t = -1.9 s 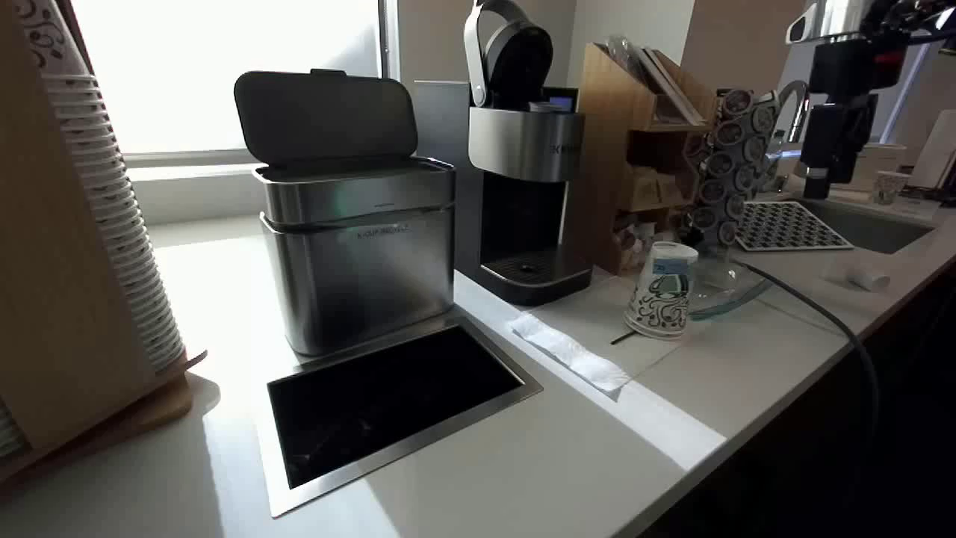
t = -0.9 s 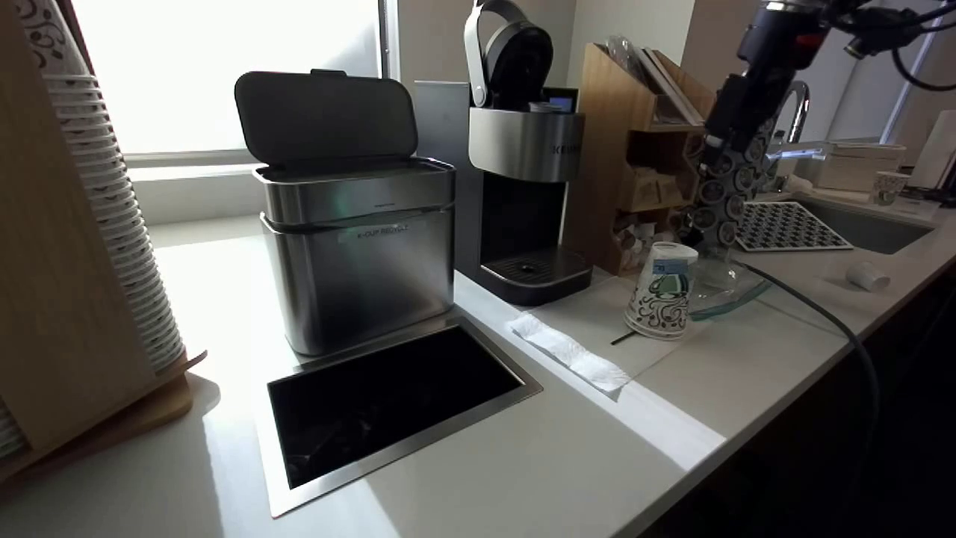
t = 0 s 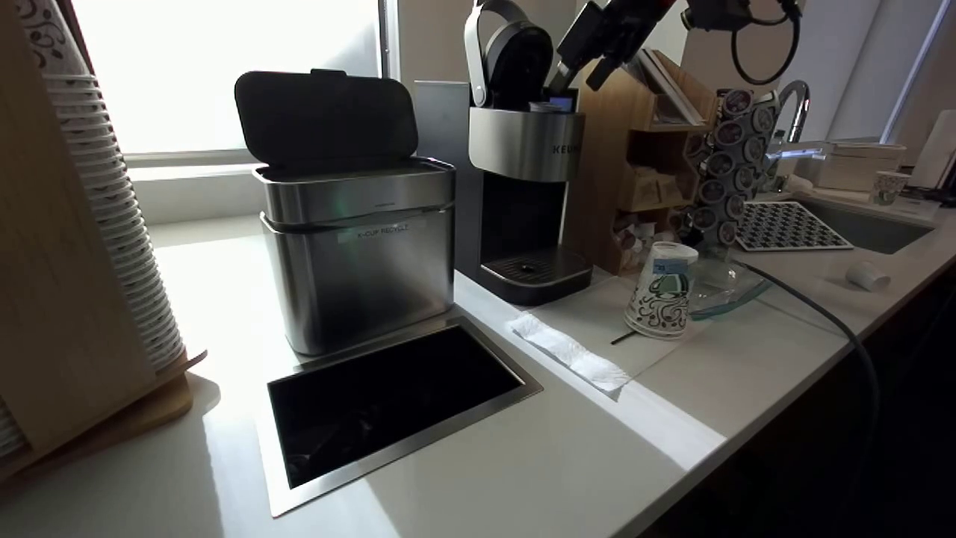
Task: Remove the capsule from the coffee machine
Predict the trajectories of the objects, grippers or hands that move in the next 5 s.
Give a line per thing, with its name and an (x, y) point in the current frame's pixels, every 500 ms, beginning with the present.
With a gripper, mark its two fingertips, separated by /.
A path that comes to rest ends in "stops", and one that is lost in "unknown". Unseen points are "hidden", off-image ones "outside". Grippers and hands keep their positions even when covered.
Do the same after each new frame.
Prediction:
gripper: (590, 86)/(557, 92) (587, 83)/(554, 90) (577, 92)/(544, 100) (569, 98)/(536, 104) (566, 96)/(532, 99) (552, 102)/(527, 104) stops

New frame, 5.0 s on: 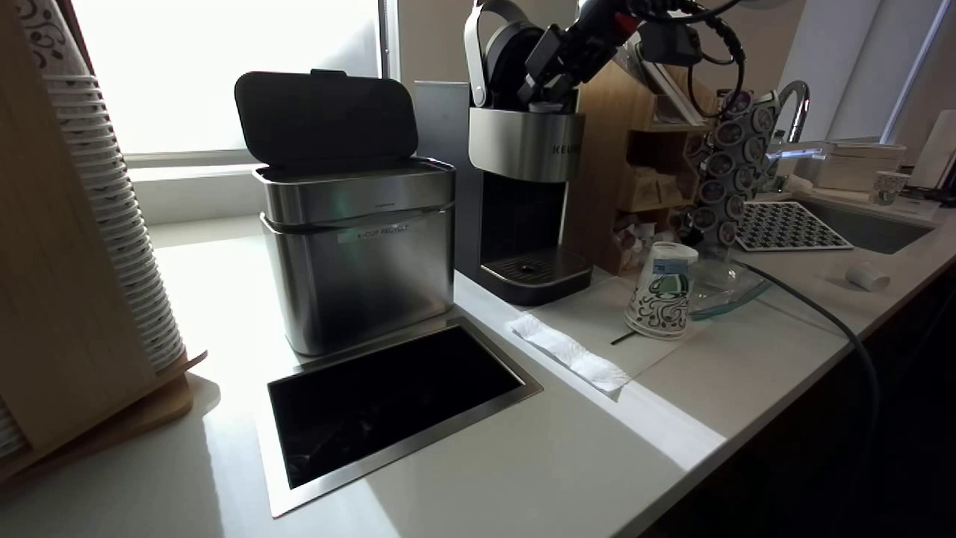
white coffee capsule: (545, 118) (545, 118) (545, 118) (545, 115) (544, 104) (544, 88) (547, 73) (565, 59) (573, 57) (581, 55) (589, 54)
gripper: (550, 99)/(523, 101) (548, 103)/(523, 105) (547, 106)/(526, 108) (546, 106)/(526, 107) (545, 93)/(526, 94) (546, 76)/(527, 77) (550, 59)/(530, 59) (570, 45)/(550, 44) (600, 34)/(580, 32) (606, 43)/(586, 41) (594, 41)/(574, 39)

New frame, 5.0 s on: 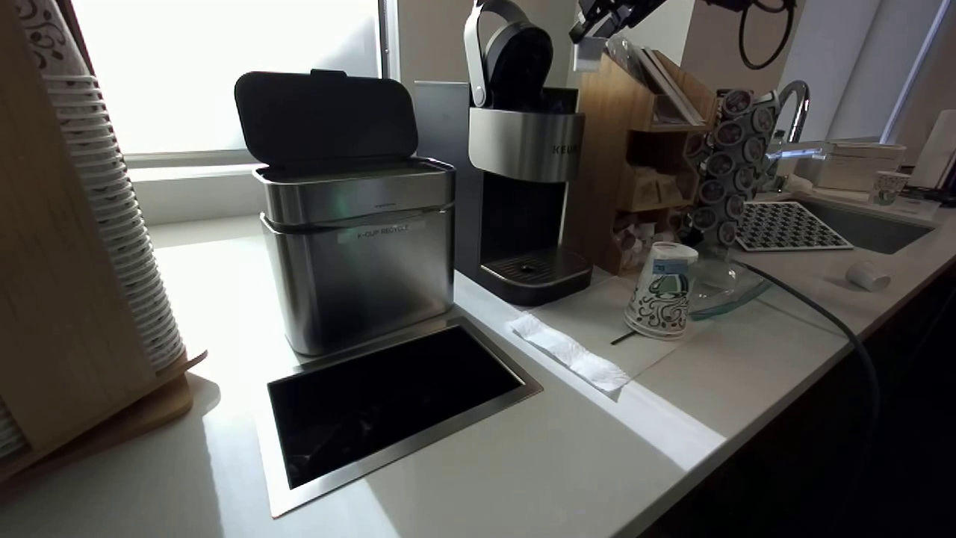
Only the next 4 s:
white coffee capsule: (589, 54) (581, 50) (574, 55) (567, 62) (561, 68) stops
gripper: (594, 41)/(574, 39) (588, 38)/(568, 35) (580, 43)/(560, 39) (573, 52)/(553, 48) (565, 60)/(545, 57) (562, 61)/(541, 57) (571, 56)/(537, 50) (573, 46)/(538, 39) (582, 27)/(545, 23)

